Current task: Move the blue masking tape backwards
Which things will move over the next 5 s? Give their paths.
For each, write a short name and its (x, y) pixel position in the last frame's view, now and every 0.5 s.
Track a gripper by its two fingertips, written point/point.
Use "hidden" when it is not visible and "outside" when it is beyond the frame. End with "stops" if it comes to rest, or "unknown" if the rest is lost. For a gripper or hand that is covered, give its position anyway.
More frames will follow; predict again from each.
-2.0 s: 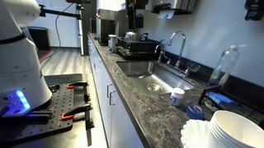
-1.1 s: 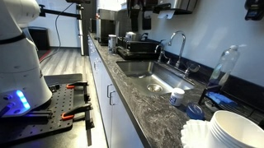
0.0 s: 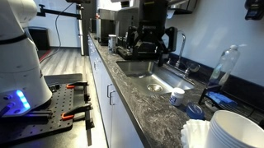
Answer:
blue masking tape roll: (195, 111) (195, 111) (195, 111) (195, 111) (195, 111) (195, 111) (195, 111) (195, 111) (195, 111) (195, 111) (200, 111)
gripper: (160, 66)/(136, 60) (160, 68)/(136, 63) (172, 75)/(146, 70) (181, 84)/(156, 80) (189, 90)/(164, 85) (189, 97)/(163, 91) (200, 102)/(174, 95) (207, 105)/(181, 100) (212, 110)/(186, 105) (204, 112)/(181, 107) (203, 115)/(182, 111)

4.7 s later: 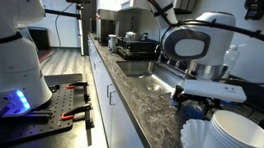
blue masking tape roll: (195, 111) (203, 111) (212, 111) (222, 108) (228, 99) (228, 96) (229, 98) (239, 101) (246, 104) (246, 106) (247, 110)
gripper: (204, 114)/(180, 109) (202, 115)/(185, 112) (211, 119)/(192, 116) (239, 115)/(213, 111) (243, 104)/(215, 98) (241, 104)/(215, 97) (241, 106)/(216, 98) (256, 107)/(230, 99) (258, 111)/(234, 103) (256, 113)/(234, 105) (258, 118)/(236, 109)

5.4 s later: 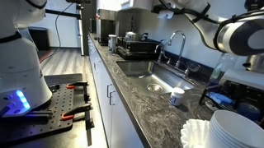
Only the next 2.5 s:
gripper: (259, 119)/(237, 110) outside/(236, 108) outside/(240, 101) outside/(243, 92) outside/(233, 84) (241, 87)/(210, 78)

